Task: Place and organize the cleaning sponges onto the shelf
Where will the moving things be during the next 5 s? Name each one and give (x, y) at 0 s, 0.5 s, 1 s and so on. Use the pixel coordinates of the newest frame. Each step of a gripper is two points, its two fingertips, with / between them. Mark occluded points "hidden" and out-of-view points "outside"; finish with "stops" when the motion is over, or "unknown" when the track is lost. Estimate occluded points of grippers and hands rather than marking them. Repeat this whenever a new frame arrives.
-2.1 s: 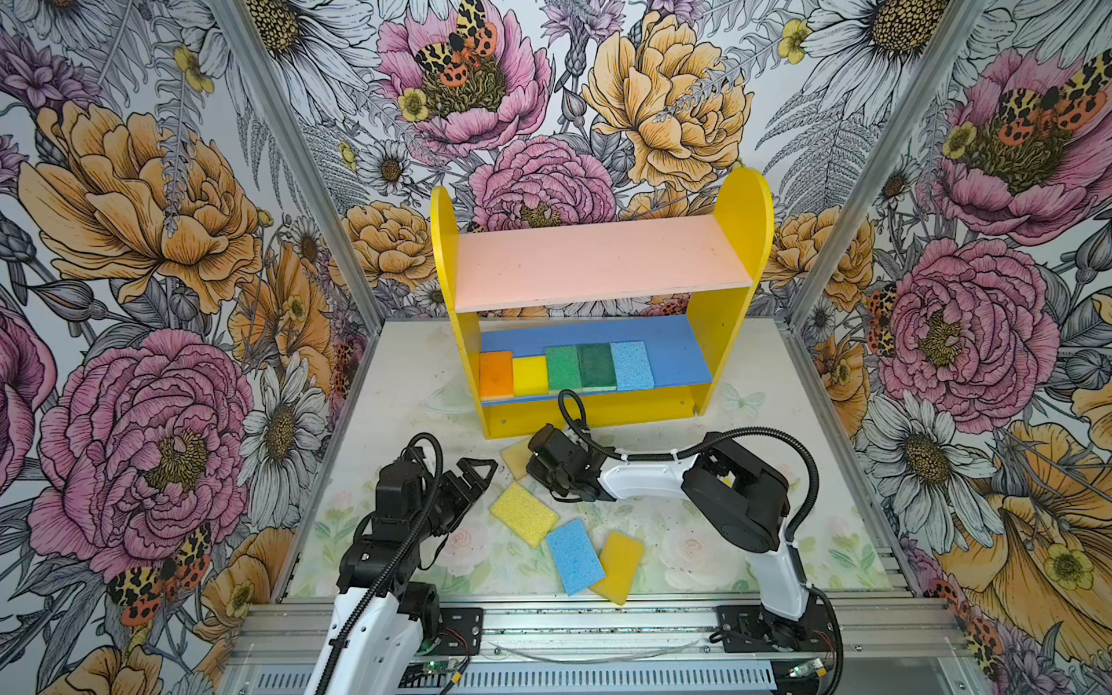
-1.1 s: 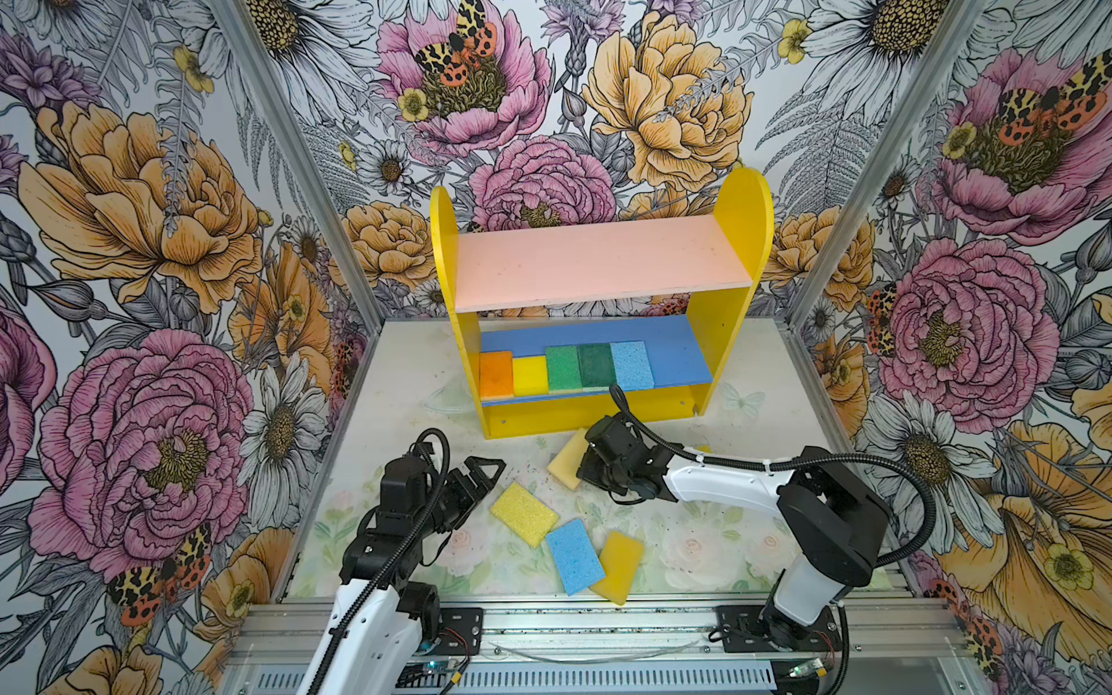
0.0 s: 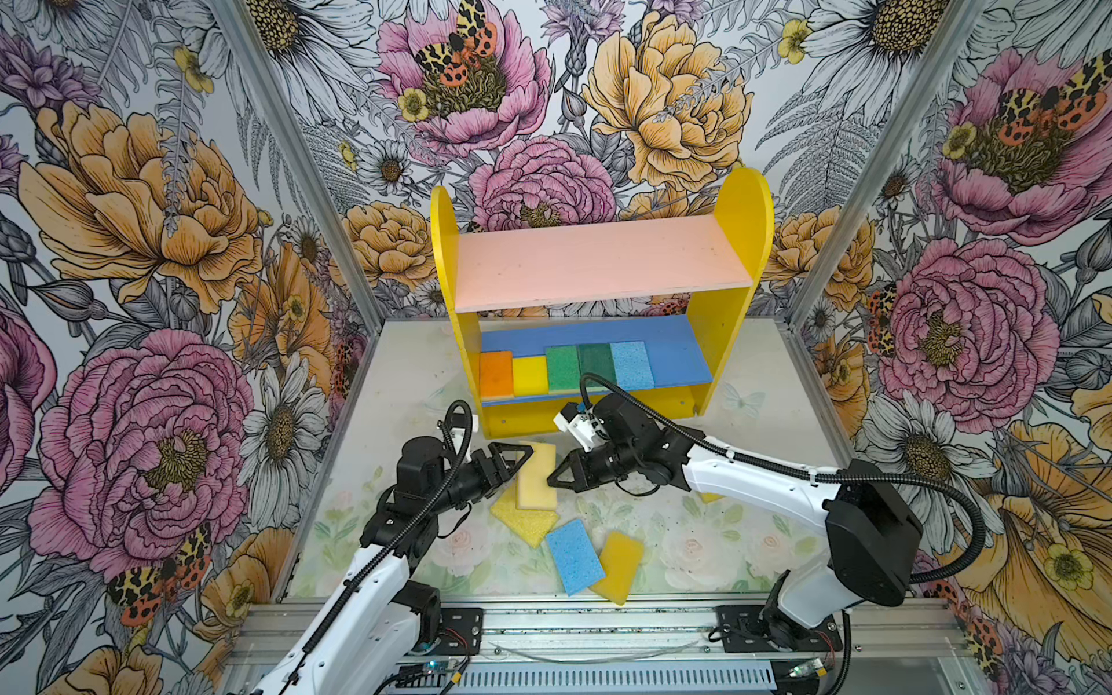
pale yellow sponge: (537, 476) (533, 472) (522, 464) (507, 453) (507, 451) (506, 450) (511, 448) (532, 410) (552, 328) (497, 269) (486, 259)
robot's left gripper: (518, 463)/(532, 450) (526, 454)/(528, 451) (502, 445)/(503, 442) (494, 440)/(495, 437) (494, 437)/(495, 434) (494, 437)/(495, 434) (494, 437)/(495, 433) (471, 443)/(488, 425) (465, 464)/(488, 442) (469, 468)/(493, 446) (471, 472)/(495, 449)
robot's right gripper: (550, 481)/(550, 481) (546, 478)/(550, 477) (538, 457)/(561, 451) (534, 457)/(557, 454) (517, 460)/(530, 459) (518, 470)/(533, 469) (524, 472)/(527, 472) (564, 426)/(565, 426) (572, 355)/(573, 355) (518, 296)/(520, 296) (503, 286)/(504, 287)

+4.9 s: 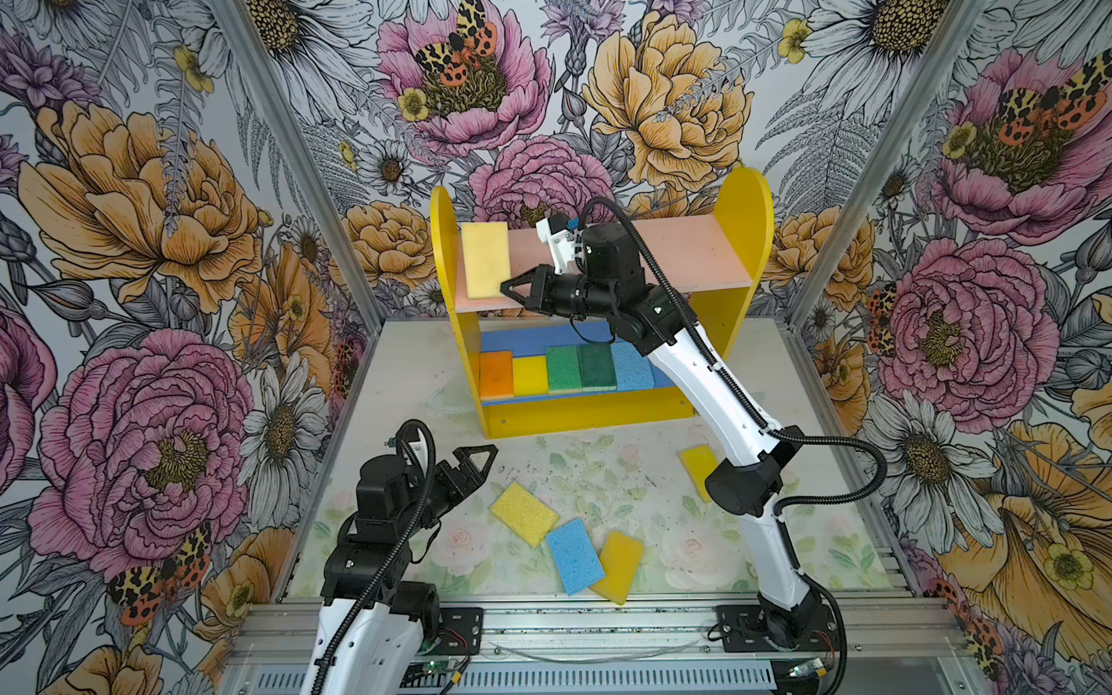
robot's left gripper: (470, 471)/(495, 449) (471, 472)/(496, 450) (471, 472)/(496, 450) (472, 475)/(497, 452) (472, 475)/(497, 453) (472, 471)/(497, 449) (473, 468)/(499, 448) (491, 512)/(520, 484) (508, 546)/(542, 517) (527, 556)/(554, 525) (551, 548)/(577, 519)
robot's right gripper: (503, 287)/(504, 287) (497, 280)/(505, 283) (494, 277)/(507, 282) (485, 269)/(500, 276) (487, 268)/(503, 274) (497, 257)/(513, 265) (492, 267)/(510, 271) (564, 381)/(588, 371) (591, 478)/(615, 475) (584, 515)/(601, 513) (579, 528)/(596, 527)

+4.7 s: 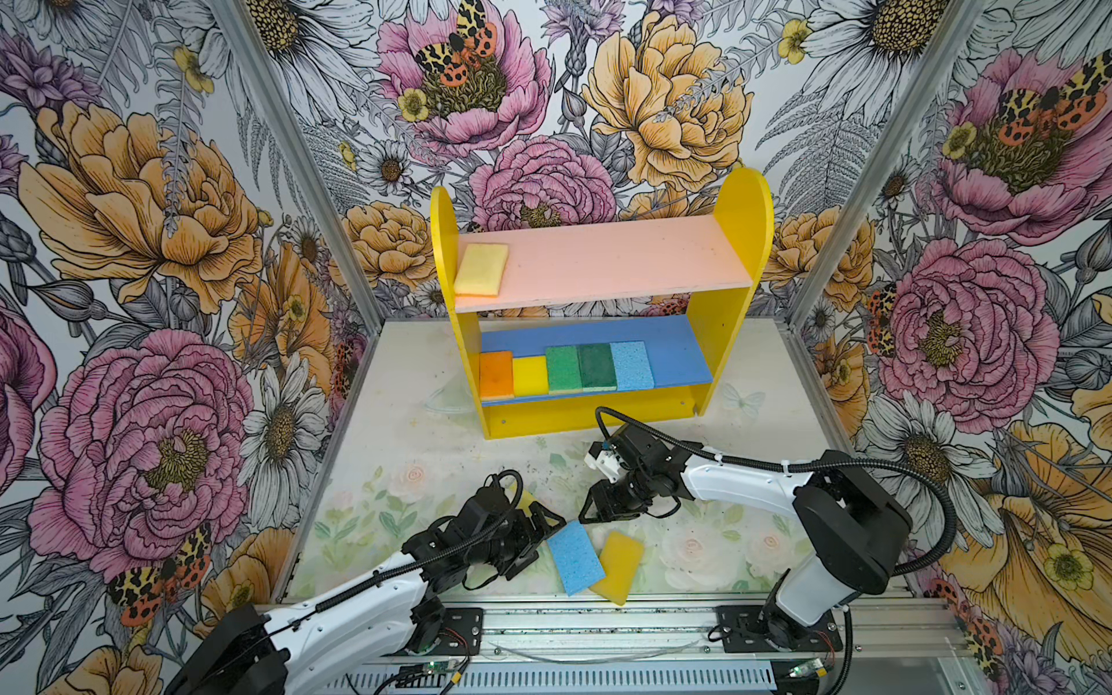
blue sponge: (575, 556) (575, 556) (580, 533) (568, 487) (554, 459) (544, 445) (541, 440) (539, 441) (548, 386) (538, 313) (529, 261)
robot's left gripper: (538, 553)/(565, 523) (553, 546)/(578, 517) (550, 538)/(576, 512) (539, 481)/(558, 467) (556, 461)/(557, 460) (540, 440)/(541, 439) (537, 435)/(538, 434) (536, 435)/(537, 434) (497, 439)/(511, 427) (487, 459)/(510, 447) (489, 462)/(512, 450)
robot's right gripper: (581, 519)/(597, 518) (576, 528)/(589, 528) (584, 514)/(585, 514) (572, 451)/(573, 451) (565, 438)/(569, 439) (560, 449)/(571, 449) (561, 452)/(568, 452) (557, 461)/(559, 461) (566, 418)/(566, 418) (547, 306)/(548, 306) (540, 281)/(544, 282)

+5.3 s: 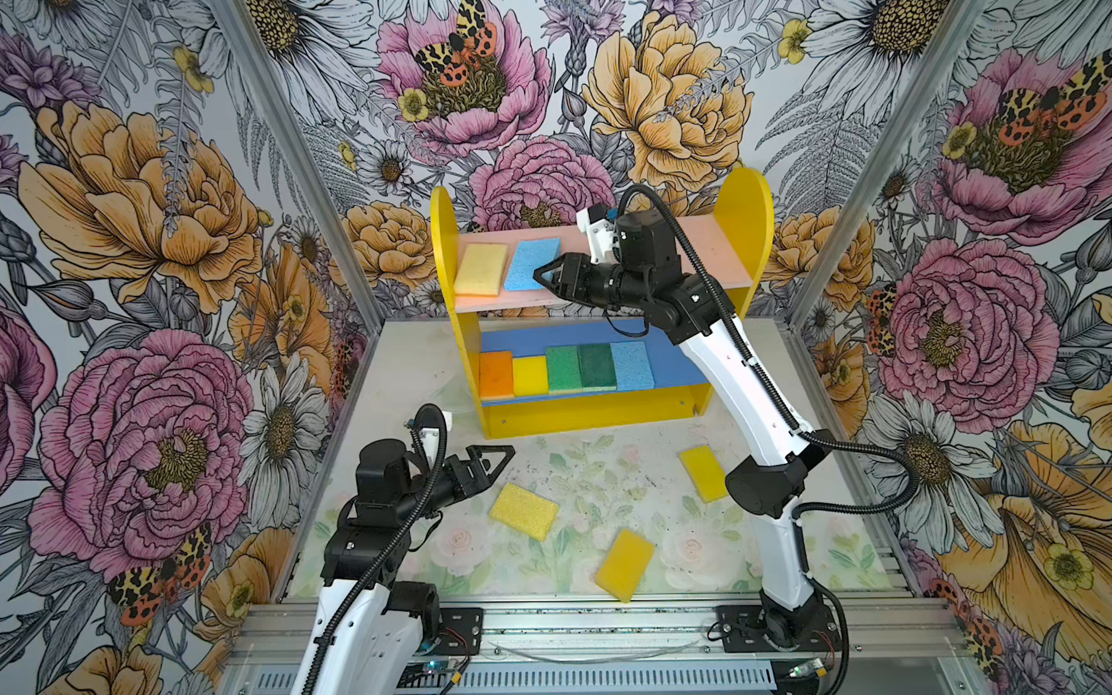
robot's left gripper: (490, 463)/(513, 450) (490, 463)/(513, 451) (491, 463)/(514, 451) (492, 464)/(515, 451) (493, 454)/(514, 444) (547, 356)/(575, 355) (593, 253)/(629, 245) (614, 241)/(648, 230) (595, 234)/(629, 222) (586, 228)/(620, 216) (590, 224)/(623, 212)
robot's right gripper: (538, 273)/(553, 278) (556, 264)/(576, 271) (550, 253)/(568, 261) (525, 253)/(542, 262) (515, 266)/(535, 272) (622, 301)/(649, 300) (647, 358)/(675, 358) (656, 366)/(683, 367) (661, 371)/(688, 373) stops

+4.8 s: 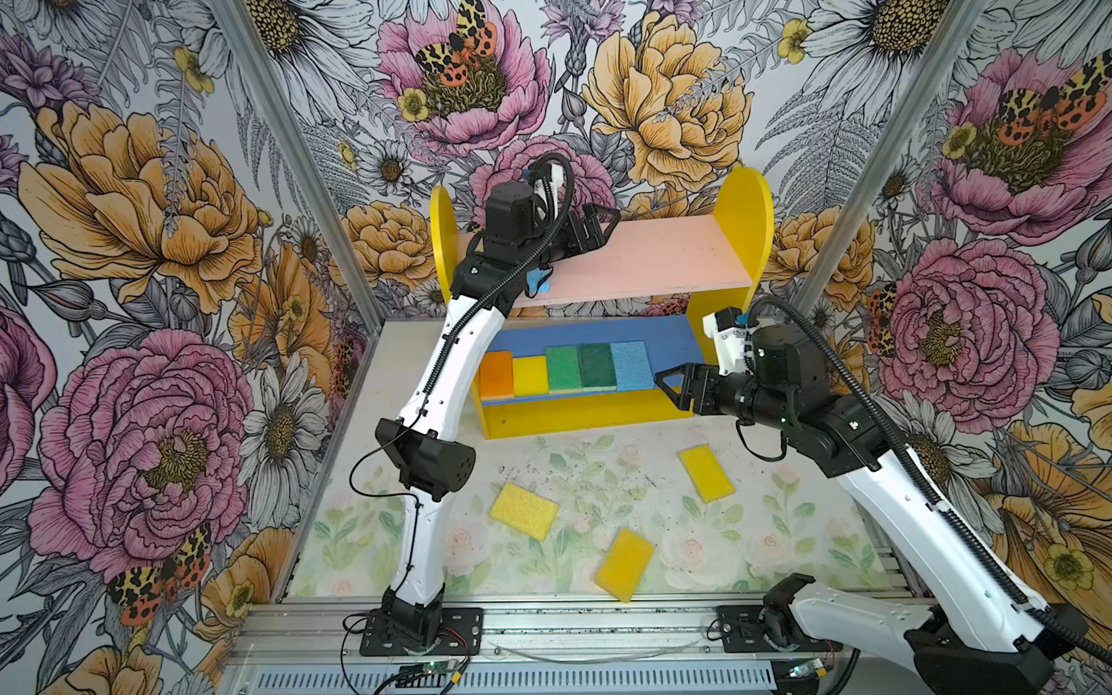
golden yellow sponge: (624, 565) (624, 565) (624, 565) (624, 565) (622, 565) (619, 565) (609, 540) (587, 504) (563, 469) (561, 468) (549, 458)
robot's left gripper: (583, 225)/(618, 212) (616, 236)/(649, 228) (580, 391)/(612, 411) (546, 494)/(584, 491) (538, 489)/(573, 483) (537, 495)/(571, 487) (536, 502)/(570, 494) (529, 489)/(552, 473) (539, 469)/(550, 459) (544, 457)/(551, 450) (534, 449)/(536, 446)
robot's right gripper: (657, 377)/(684, 378) (669, 373)/(696, 375) (680, 426)/(706, 434) (652, 521)/(680, 532) (627, 544)/(651, 554) (615, 542)/(642, 552) (614, 552)/(622, 555) (579, 467)/(583, 467) (564, 460)/(570, 460) (562, 460)/(568, 459) (554, 459)/(573, 455)

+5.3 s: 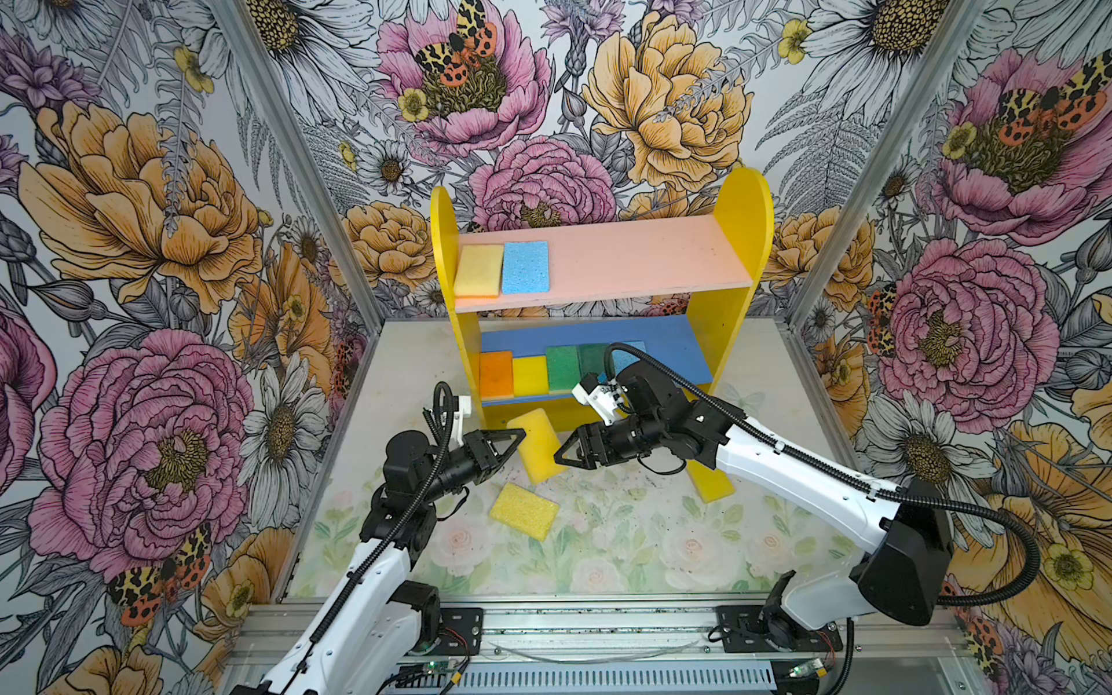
golden yellow sponge: (537, 445) (536, 441) (535, 440) (542, 402) (554, 340) (565, 278) (571, 257) stops
robot's left gripper: (523, 436)/(524, 433) (522, 433)/(523, 429) (519, 432)/(520, 429) (514, 438)/(520, 421) (493, 444)/(505, 431) (490, 454)/(507, 442) stops
robot's right gripper: (556, 459)/(577, 455) (549, 470)/(563, 467) (553, 465)/(561, 463) (563, 453)/(563, 453) (592, 366)/(593, 366) (590, 285)/(590, 285) (578, 282)/(583, 286) (577, 280)/(588, 288) (590, 295)/(606, 305) (586, 271)/(602, 281) (576, 267)/(593, 277)

